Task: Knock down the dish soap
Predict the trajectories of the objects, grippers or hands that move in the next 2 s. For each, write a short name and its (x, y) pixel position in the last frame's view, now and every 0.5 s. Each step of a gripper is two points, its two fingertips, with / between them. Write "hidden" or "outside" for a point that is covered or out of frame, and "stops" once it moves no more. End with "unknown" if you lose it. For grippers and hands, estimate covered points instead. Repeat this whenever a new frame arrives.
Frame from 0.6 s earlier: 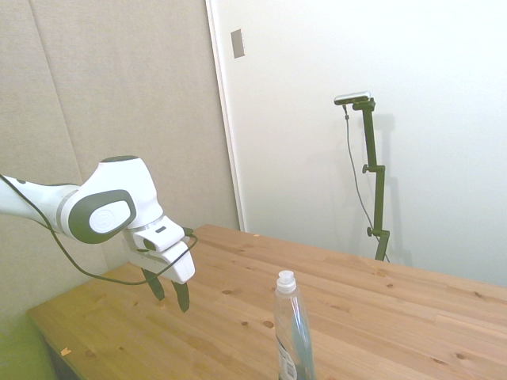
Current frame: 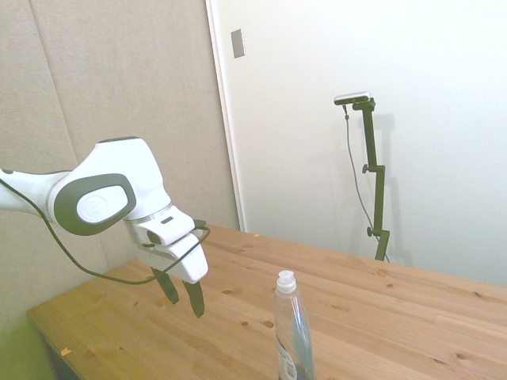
clear bottle of blue dish soap: (295, 347) (295, 347) (295, 347) (318, 334) (374, 352)
gripper: (196, 308)/(173, 296) (224, 330)/(206, 318) (253, 346)/(243, 339) (298, 329)/(298, 328) (350, 322)/(350, 322)

